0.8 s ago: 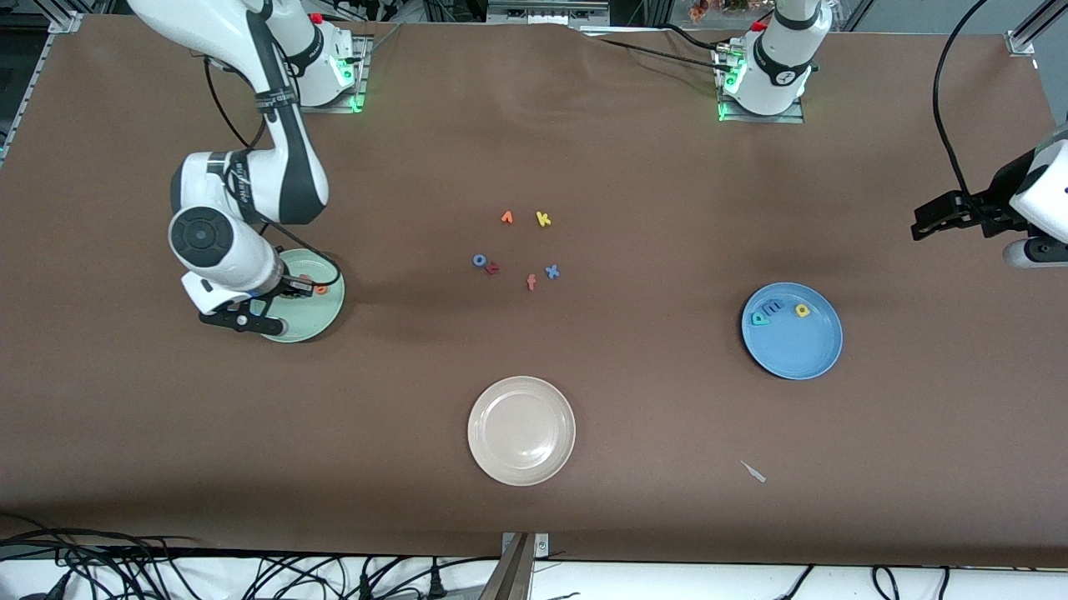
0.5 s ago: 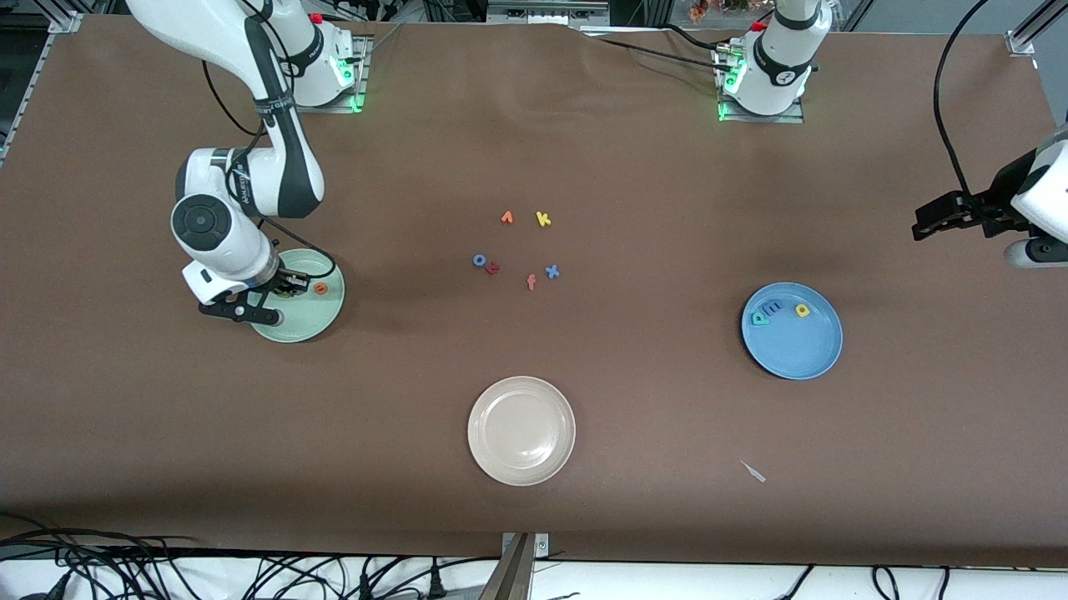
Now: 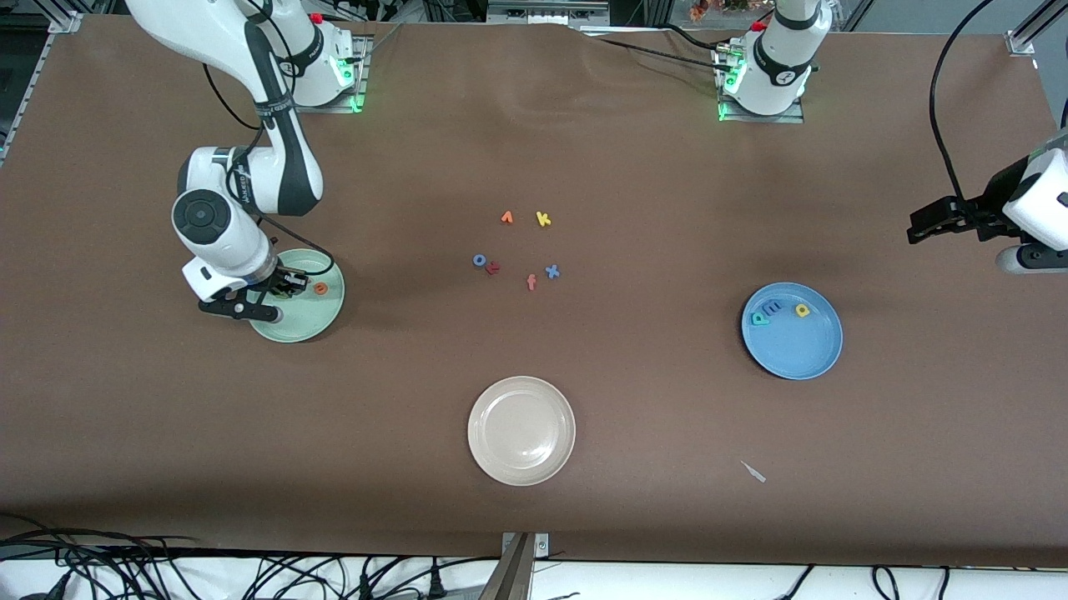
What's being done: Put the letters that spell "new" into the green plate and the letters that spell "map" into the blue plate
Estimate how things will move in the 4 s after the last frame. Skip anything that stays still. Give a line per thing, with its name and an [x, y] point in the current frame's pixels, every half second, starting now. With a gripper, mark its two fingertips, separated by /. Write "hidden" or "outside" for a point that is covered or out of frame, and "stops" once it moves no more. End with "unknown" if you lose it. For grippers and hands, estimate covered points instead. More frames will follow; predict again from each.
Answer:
robot's right gripper: [276, 291]/[288, 293] [257, 291]/[287, 297] [249, 289]/[296, 296] [222, 270]/[277, 275] [203, 252]/[263, 251] [140, 218]/[205, 214] [116, 195]/[183, 189] stops

